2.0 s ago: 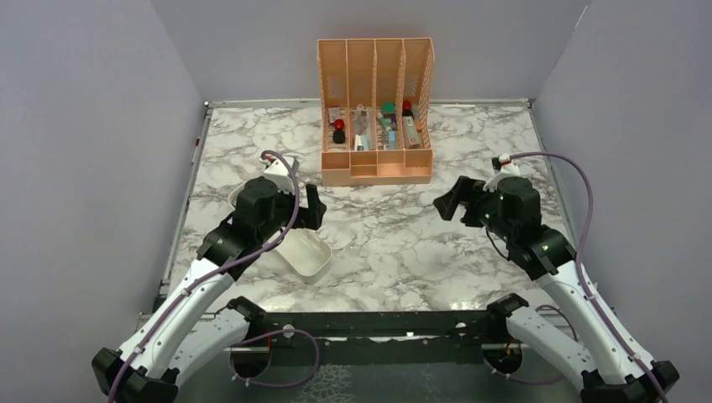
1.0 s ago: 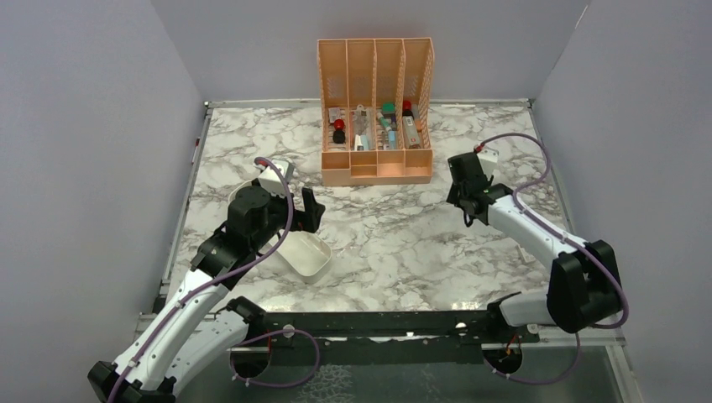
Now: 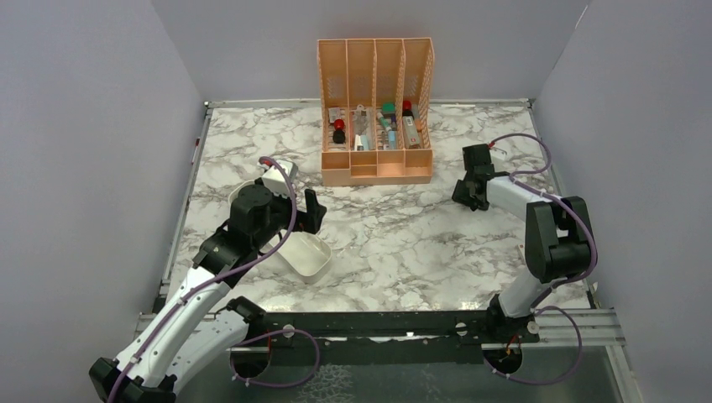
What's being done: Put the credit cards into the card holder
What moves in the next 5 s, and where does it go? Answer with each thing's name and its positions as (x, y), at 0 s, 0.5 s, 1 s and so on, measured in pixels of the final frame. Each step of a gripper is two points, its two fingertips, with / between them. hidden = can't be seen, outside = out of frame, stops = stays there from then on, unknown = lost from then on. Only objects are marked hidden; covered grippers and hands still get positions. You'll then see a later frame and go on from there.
black card holder: (468, 196) (451, 195) (428, 195) (403, 204) (387, 215) (381, 222) (379, 228) (362, 214) (360, 202) stops
robot's left gripper: (294, 199)/(325, 208) (295, 202)/(322, 209) (317, 211)/(337, 215) (354, 206)/(368, 208) (364, 217)/(371, 217) (368, 218)/(368, 218) (368, 219)/(368, 219) (352, 211)/(352, 211) (352, 200)/(352, 200) stops
robot's right gripper: (467, 195)/(476, 199) (469, 192)/(469, 192) (435, 195)/(435, 195) (400, 212)/(400, 212) (388, 215)/(388, 215) (386, 219)/(386, 219) (390, 241)/(390, 240) (381, 215)/(384, 209) (356, 218)/(369, 218) (357, 211)/(371, 213) (354, 208)/(366, 211)

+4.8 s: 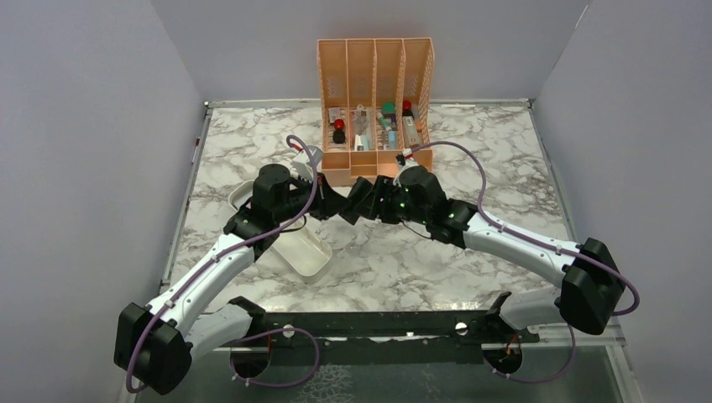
black card holder: (356, 200) (355, 206) (357, 210) (362, 220) (371, 236) (375, 239) (379, 240) (383, 240) stops
robot's left gripper: (351, 202)/(351, 202) (352, 207)/(352, 207) (349, 209)/(349, 209) (347, 213)/(356, 215) (336, 224)/(351, 224) (345, 223)/(360, 224) (351, 225)/(366, 225) (354, 224)/(368, 224) (357, 227)/(364, 227) stops
robot's right gripper: (354, 208)/(367, 211) (358, 211)/(360, 211) (371, 212)/(372, 212) (387, 224)/(387, 224) (396, 247)/(396, 247) (412, 241)/(412, 241) (396, 226)/(397, 226) (405, 222)/(411, 222) (393, 223)/(415, 223) (384, 231)/(406, 231) (381, 232)/(402, 233)

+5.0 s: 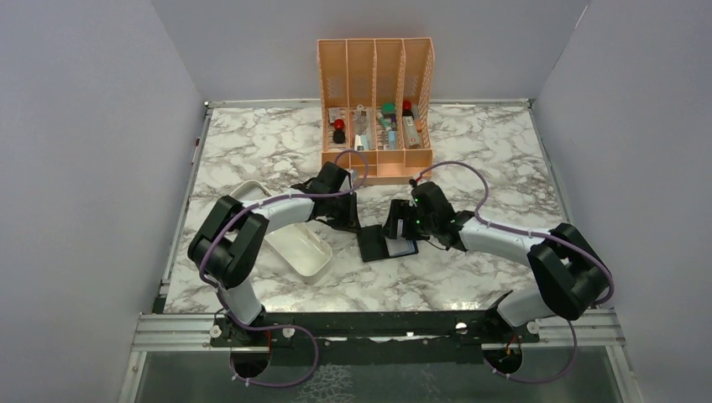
robot's left gripper: (359, 230)/(361, 230) (359, 230)/(361, 230) (363, 226)/(365, 226) (360, 224)/(362, 224) (361, 234)/(361, 234) (362, 233)/(362, 233) (367, 225)/(367, 225) (367, 211)/(369, 211) (384, 218)/(384, 218) (374, 230)/(374, 230) (371, 230)/(371, 230)
robot's right gripper: (381, 233)/(402, 233) (371, 236)/(389, 237) (361, 239)/(372, 242) (377, 224)/(397, 226) (383, 233)/(406, 236) (376, 234)/(397, 237) (377, 234)/(397, 237) (378, 236)/(398, 240) (379, 236)/(399, 240) (391, 225)/(393, 225) (395, 239)/(395, 239)

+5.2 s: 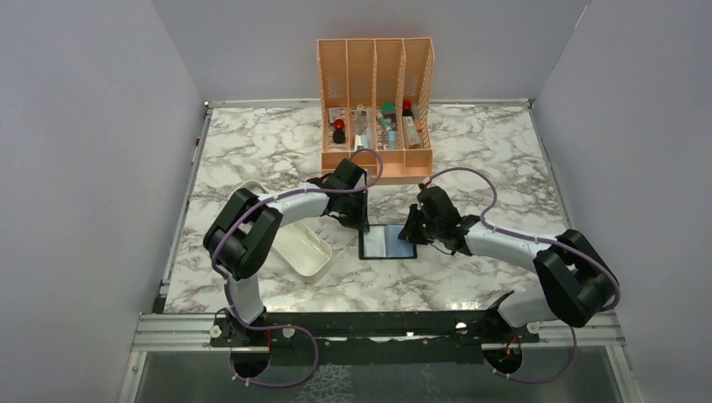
robot's left gripper: (369, 229)/(369, 229) (345, 185)/(365, 189) (293, 186)/(318, 198) (255, 188)/(275, 202) (247, 197)/(268, 211) (252, 199)/(268, 213) (251, 194)/(265, 208) (251, 197)/(262, 209) (253, 197)/(260, 205) (254, 197)/(256, 200) (265, 196)/(265, 196)
robot's right gripper: (399, 236)/(400, 236) (395, 223)/(404, 223) (390, 231)/(409, 225) (397, 241)/(414, 230) (405, 246)/(422, 234) (405, 248)/(422, 235) stops

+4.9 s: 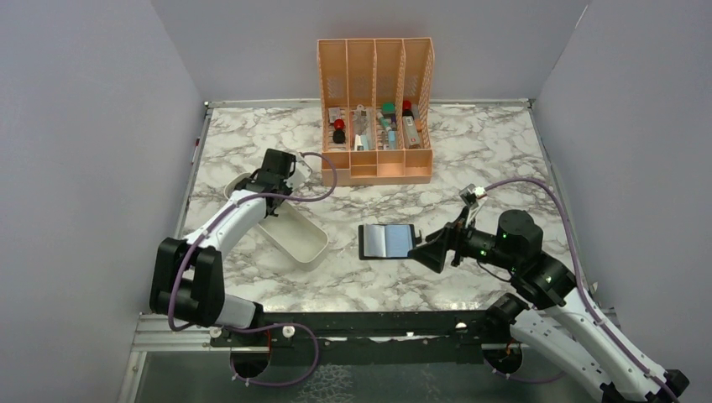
black credit card: hidden hidden (322, 182) (354, 198) hidden hidden hidden hidden hidden hidden hidden
robot's left gripper: (262, 199)/(262, 199) (276, 183)/(276, 183) (328, 188)/(328, 188) (365, 205)/(365, 205) (334, 183)/(334, 183) (265, 198)/(265, 198) (261, 203)/(261, 203) (256, 193)/(262, 199) (250, 189)/(259, 200) (249, 191)/(255, 199) (249, 189)/(250, 192)
robot's right gripper: (409, 252)/(424, 238) (406, 254)/(422, 245) (403, 249)/(425, 245) (393, 246)/(412, 245) (394, 245)/(409, 243) (399, 251)/(415, 246) (401, 251)/(416, 246) (404, 249)/(419, 242) stops

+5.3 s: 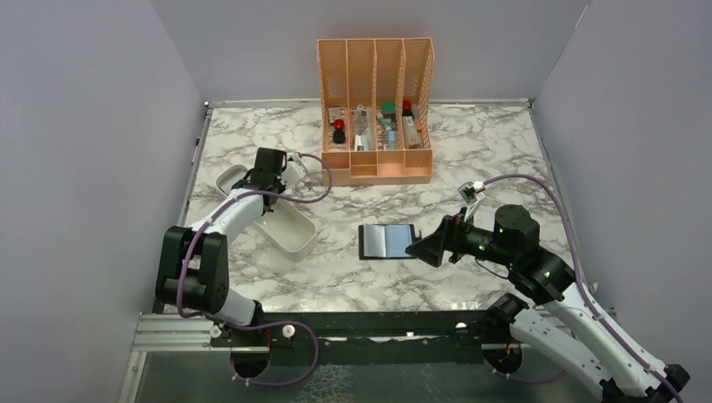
black credit card: hidden hidden hidden hidden hidden hidden hidden hidden (352, 197) (363, 214) (374, 231)
robot's left gripper: (254, 190)/(254, 190) (272, 181)/(272, 181) (256, 190)/(256, 190) (261, 190)/(261, 190) (258, 190)/(258, 190) (255, 185)/(255, 185) (255, 178)/(255, 178) (296, 154)/(296, 154) (354, 205)/(354, 205) (373, 222)/(373, 222) (377, 231)/(377, 231)
robot's right gripper: (407, 248)/(422, 240) (405, 248)/(420, 241) (404, 249)/(419, 242) (403, 249)/(419, 242) (403, 248)/(418, 241) (402, 247)/(418, 240) (402, 247)/(418, 239) (401, 244)/(421, 239) (404, 239)/(430, 238) (408, 240)/(428, 239) (413, 234)/(420, 234)

